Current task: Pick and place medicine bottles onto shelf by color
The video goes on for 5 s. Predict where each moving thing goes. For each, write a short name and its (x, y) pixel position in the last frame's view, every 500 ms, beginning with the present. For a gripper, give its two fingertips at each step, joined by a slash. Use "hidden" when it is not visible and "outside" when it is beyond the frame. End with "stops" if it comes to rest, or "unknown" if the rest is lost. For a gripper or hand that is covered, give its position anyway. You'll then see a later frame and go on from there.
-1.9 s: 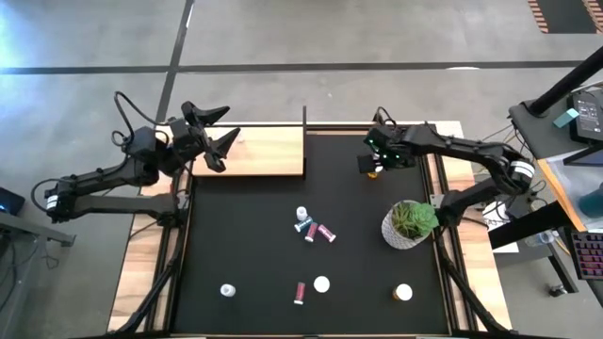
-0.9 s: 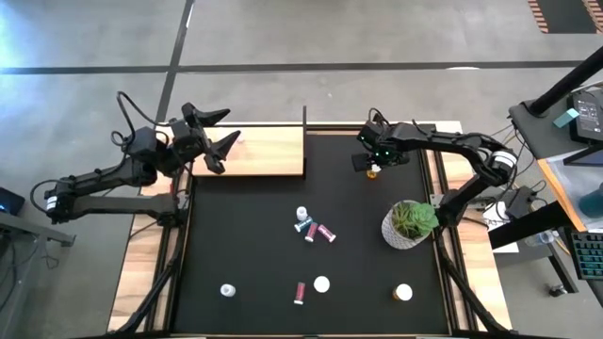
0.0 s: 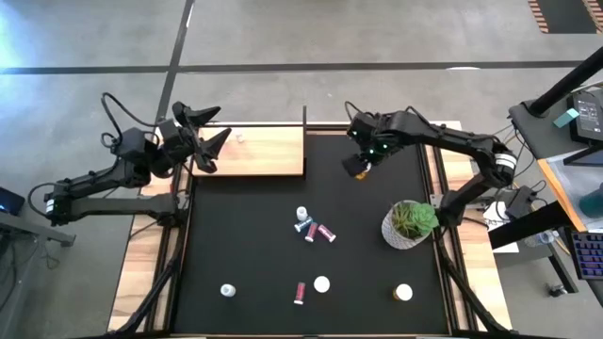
amber pill bottle with white cap: (363, 171) hidden (322, 177) (303, 177) (284, 176) (277, 178) (274, 179) hidden hidden (277, 203) (278, 204)
left gripper: (221, 107)/(232, 128) (225, 110)/(234, 130) (244, 121)/(248, 137) (233, 124)/(233, 143) (223, 127)/(219, 149) (211, 127)/(205, 149) (208, 126)/(203, 149) (211, 127)/(205, 149) (214, 127)/(209, 150) (213, 127)/(207, 150) (201, 126)/(192, 150)
right gripper: (360, 165)/(367, 174) (343, 168)/(350, 179) (319, 170)/(327, 182) (300, 171)/(307, 182) (281, 171)/(288, 182) (274, 173)/(281, 183) (271, 174)/(278, 184) (270, 183)/(278, 193) (270, 194)/(278, 204) (272, 198)/(281, 208) (271, 197)/(284, 210)

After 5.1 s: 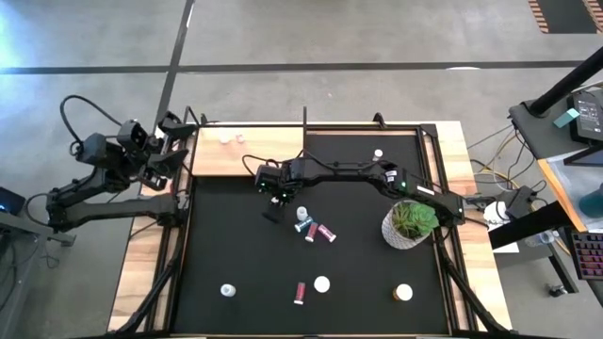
left gripper: (198, 126)/(188, 150) (199, 127)/(191, 151) (201, 128)/(195, 151) (204, 128)/(198, 151) (207, 128)/(201, 151) (207, 128)/(201, 151) (207, 128)/(201, 151) (207, 128)/(202, 151) (208, 128)/(202, 151) (210, 128)/(202, 151) (213, 129)/(205, 150)
right gripper: (270, 197)/(285, 210) (274, 191)/(289, 204) (298, 182)/(312, 195) (325, 188)/(340, 199) (324, 204)/(338, 215) (317, 212)/(332, 222) (310, 220)/(325, 230) (305, 226)/(320, 236) (306, 228)/(319, 236) (308, 228)/(317, 233) (310, 222)/(318, 227)

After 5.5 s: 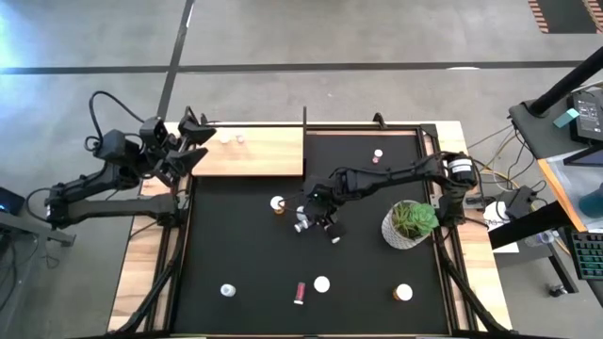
pink vial with white cap: (313, 220) (314, 211) (305, 189) (299, 181) (293, 179) (288, 180) stops
left gripper: (217, 130)/(208, 150) (251, 137)/(248, 153) (266, 154)/(267, 167) (277, 169)/(279, 179) (286, 177)/(286, 184) stops
right gripper: (311, 216)/(318, 221) (313, 206)/(319, 213) (306, 184)/(307, 194) (301, 176)/(300, 185) (296, 175)/(295, 184) (291, 175)/(291, 185) (290, 175)/(290, 185) (290, 175)/(290, 185) stops

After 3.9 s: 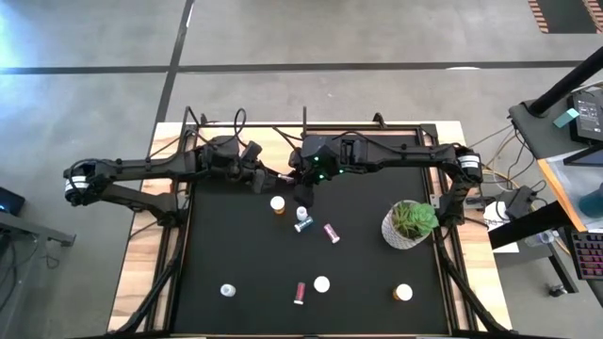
left gripper: (288, 176)/(286, 183) (288, 176)/(286, 182) (288, 175)/(286, 181) (285, 173)/(283, 179) (275, 163)/(273, 168) (265, 152)/(262, 157) (258, 143)/(254, 147) (258, 138)/(253, 142) stops
right gripper: (289, 173)/(290, 185) (289, 172)/(290, 184) (289, 171)/(289, 184) (293, 169)/(292, 184) (314, 168)/(312, 183) (335, 167)/(331, 183) (352, 165)/(348, 182) (355, 162)/(354, 179) (360, 164)/(358, 180) (364, 166)/(363, 182) (366, 170)/(364, 183)

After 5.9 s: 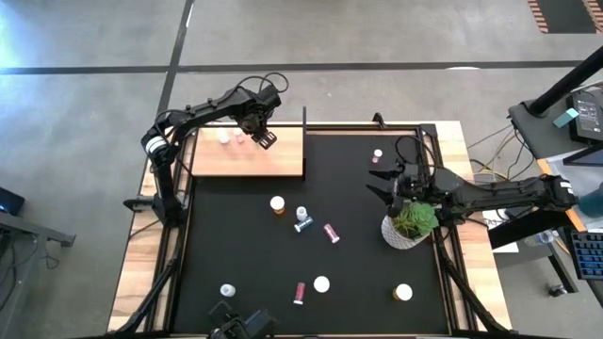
left gripper: (257, 136)/(253, 139) (257, 136)/(253, 139) (257, 136)/(253, 139) (258, 136)/(253, 139) (260, 135)/(253, 140) (262, 135)/(253, 141) (264, 135)/(253, 141) (272, 132)/(257, 140) (286, 145)/(269, 151) (286, 179)/(270, 188) (283, 196)/(269, 206)

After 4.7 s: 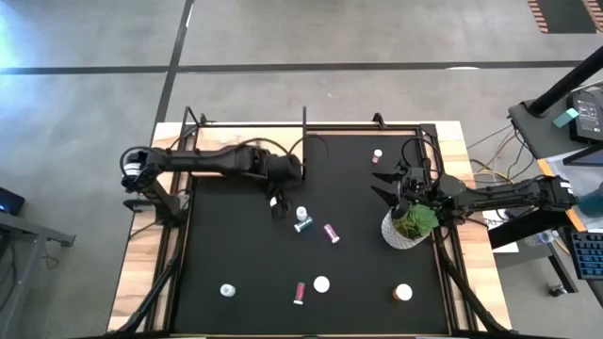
amber pill bottle with white cap: (278, 204) (278, 204) (278, 204) (278, 208) (277, 208) (278, 207) (282, 192) (276, 166) (274, 146) (280, 140) (281, 137)
left gripper: (285, 193)/(270, 202) (282, 196)/(268, 208) (282, 198)/(269, 211) (283, 201)/(270, 213) (283, 202)/(270, 213) (283, 202)/(271, 212) (286, 186)/(276, 198) (280, 161)/(271, 171) (278, 140)/(269, 151) (283, 133)/(274, 144) (285, 131)/(276, 142)

